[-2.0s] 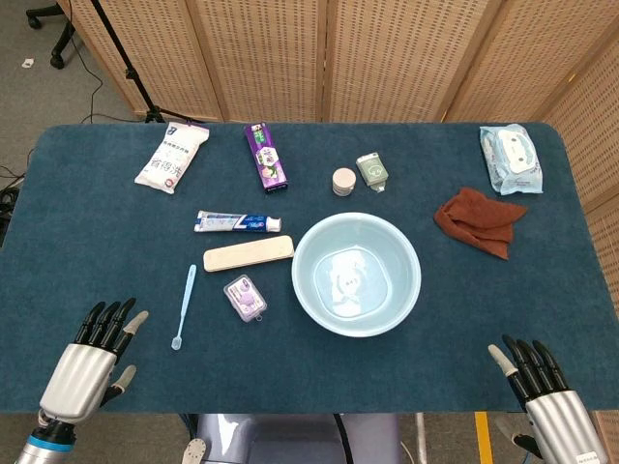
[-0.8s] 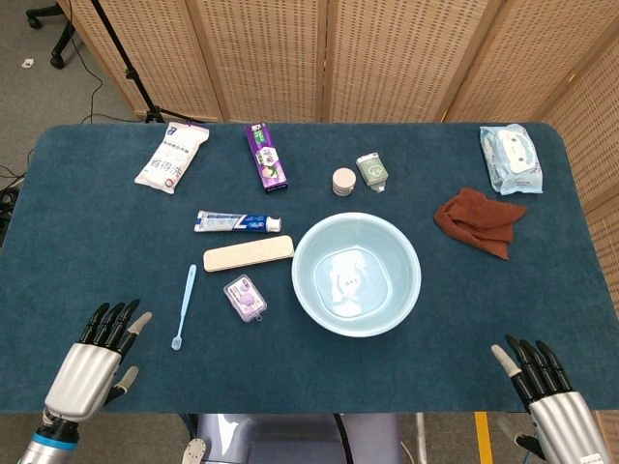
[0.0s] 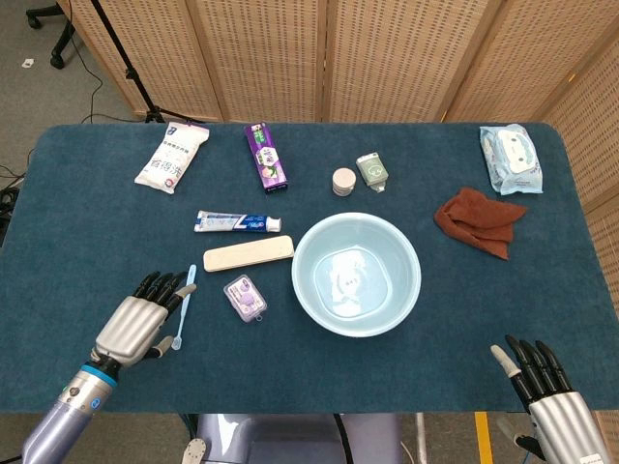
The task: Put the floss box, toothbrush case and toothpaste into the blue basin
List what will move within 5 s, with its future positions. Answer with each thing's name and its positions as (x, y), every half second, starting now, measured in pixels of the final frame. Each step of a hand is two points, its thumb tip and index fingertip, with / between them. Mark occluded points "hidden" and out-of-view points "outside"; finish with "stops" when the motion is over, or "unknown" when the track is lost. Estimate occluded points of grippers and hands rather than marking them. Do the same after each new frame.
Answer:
clear purple floss box: (245, 298) (245, 298) (245, 298) (245, 298) (245, 297) (243, 294) (230, 272) (280, 258) (331, 259) (341, 287) (342, 291)
left robot hand: (171, 338)/(194, 286) (201, 323)/(227, 276) (232, 319)/(257, 274) (239, 320)/(263, 279) (241, 317)/(261, 282) (239, 314)/(258, 277) (227, 293)/(244, 253) (277, 280)/(296, 241) (323, 280)/(345, 237) (324, 299)/(351, 249) (289, 293)/(316, 246)
right robot hand: (500, 420)/(492, 347) (500, 420)/(493, 346) (503, 416)/(499, 344) (505, 416)/(503, 342) (506, 416)/(504, 342) (506, 416)/(505, 342) (504, 416)/(501, 343) (509, 414)/(511, 340) (516, 412)/(523, 337) (519, 411)/(527, 336) (514, 413)/(520, 338)

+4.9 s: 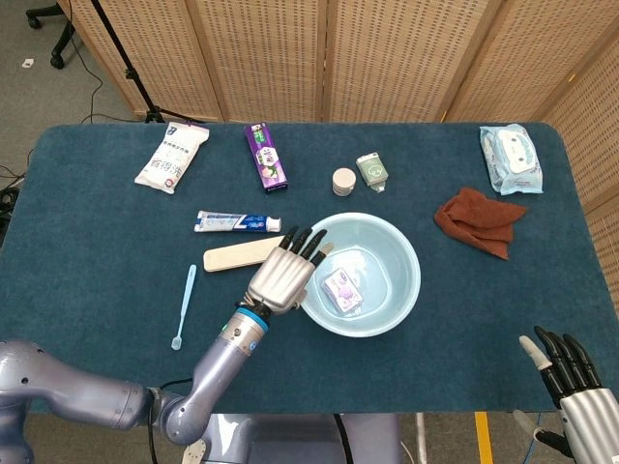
beige toothbrush case: (249, 253) (249, 253) (249, 253) (249, 253) (249, 253) (249, 253) (249, 253) (250, 255) (253, 252) (244, 235) (249, 217)
left robot hand: (305, 293)/(332, 246) (228, 294)/(254, 247) (206, 290)/(223, 243) (225, 283)/(238, 237) (234, 278)/(245, 236) (236, 275)/(246, 235) (236, 273)/(246, 237) (242, 271)/(250, 241) (243, 267)/(254, 235) (232, 252)/(240, 217) (234, 235)/(242, 197)
right robot hand: (516, 413)/(521, 337) (510, 414)/(513, 340) (506, 415)/(508, 340) (508, 414)/(509, 339) (510, 414)/(512, 339) (511, 413)/(514, 338) (511, 413)/(515, 337) (511, 413)/(516, 337) (511, 413)/(515, 337) (510, 414)/(513, 339) (508, 415)/(510, 341)

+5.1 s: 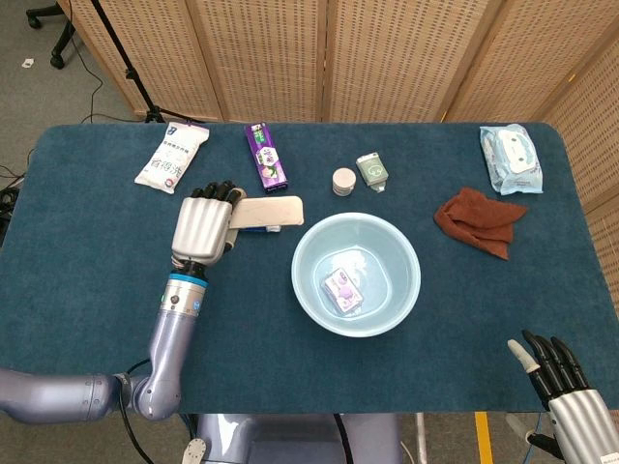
beige toothbrush case: (251, 214) (330, 251) (353, 263) (359, 277) (354, 272) stops
left robot hand: (235, 232)/(243, 193) (307, 266)/(321, 231) (331, 279)/(346, 243) (340, 294)/(357, 253) (320, 290)/(339, 241) (252, 287)/(270, 233) (179, 321)/(191, 265) (143, 343)/(148, 287) (146, 349)/(149, 293) (149, 351)/(152, 295) (157, 357)/(163, 301)
right robot hand: (508, 415)/(510, 341) (512, 415)/(516, 340) (517, 415)/(526, 337) (520, 411)/(531, 334) (518, 412)/(527, 334) (514, 410)/(520, 334) (508, 408)/(510, 334) (495, 405)/(497, 330) (472, 399)/(475, 322) (441, 376)/(437, 303) (439, 352)/(441, 279)

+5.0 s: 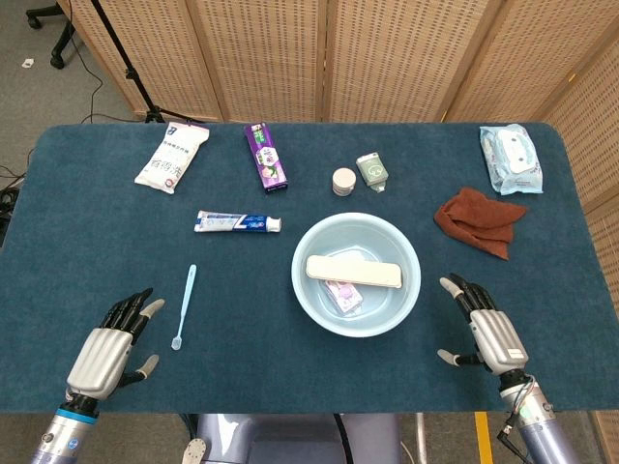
clear purple floss box: (342, 291) (342, 291) (342, 291) (340, 292) (331, 294) (319, 297) (309, 300) (295, 301) (282, 302) (273, 306) (270, 310)
beige toothbrush case: (354, 272) (354, 272) (354, 272) (352, 272) (343, 274) (331, 276) (321, 279) (309, 282) (297, 285) (288, 289) (283, 292)
light blue basin: (356, 275) (356, 275) (356, 275) (353, 275) (344, 277) (331, 280) (321, 283) (308, 286) (295, 288) (286, 293) (281, 297)
left robot hand: (157, 357)/(163, 301) (159, 357)/(167, 303) (163, 362)/(172, 307) (166, 365)/(176, 310) stops
right robot hand: (439, 352)/(441, 279) (427, 340)/(428, 270) (417, 337)/(417, 268) (407, 334)/(409, 266) (396, 337)/(397, 269) (384, 345)/(382, 274) (373, 354)/(370, 280) (362, 362)/(357, 288) (350, 369)/(343, 294) (342, 374)/(334, 299) (340, 373)/(331, 299)

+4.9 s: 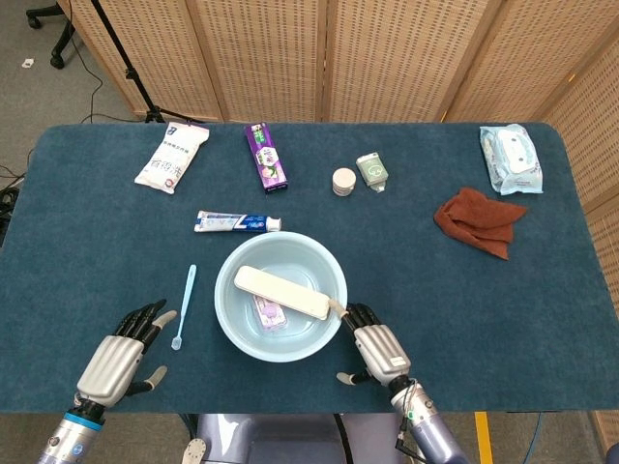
left robot hand: (164, 367)/(176, 312) (166, 367)/(177, 313) (166, 367)/(177, 312) (166, 365)/(176, 310) (166, 364)/(175, 309) (169, 365)/(177, 310) (175, 335)/(182, 281) (186, 289)/(196, 236) (205, 254)/(213, 206) (219, 241)/(227, 197) (230, 237)/(238, 199)
right robot hand: (339, 375)/(330, 301) (345, 367)/(337, 294) (355, 353)/(349, 281) (390, 335)/(389, 260) (424, 357)/(426, 279) (462, 389)/(470, 312) (478, 397)/(490, 320) (482, 393)/(496, 316) (490, 386)/(507, 310) (495, 381)/(514, 304) (500, 376)/(522, 300)

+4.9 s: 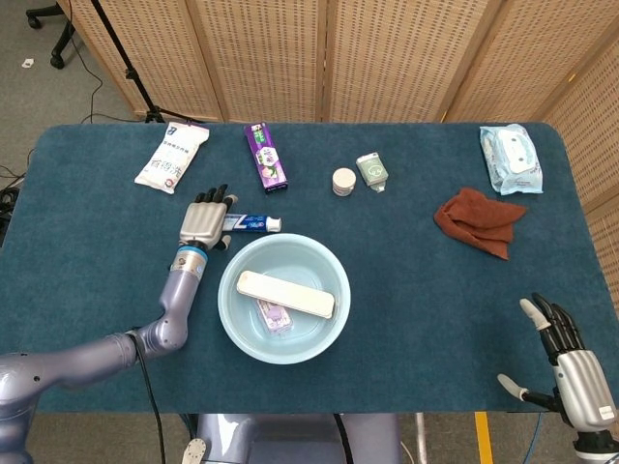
blue and white toothpaste tube: (238, 222) (238, 223) (238, 223) (231, 214) (232, 209) (256, 223) (313, 289) (309, 293) stops
left robot hand: (229, 237)/(237, 198) (233, 237)/(240, 204) (235, 235)/(240, 207) (229, 225)/(233, 200) (228, 221)/(233, 194) (251, 236)/(257, 207) (298, 301)/(313, 273) (295, 308)/(315, 272) (291, 312)/(316, 268) (248, 294)/(268, 237) (180, 309)/(189, 242)
right robot hand: (500, 376)/(521, 301) (501, 375)/(523, 300) (500, 375)/(523, 300) (499, 376)/(521, 301) (496, 380)/(517, 304) (494, 384)/(516, 307) (501, 385)/(527, 307) (500, 384)/(528, 307) (500, 384)/(528, 307) (497, 386)/(522, 309) (492, 390)/(514, 313)

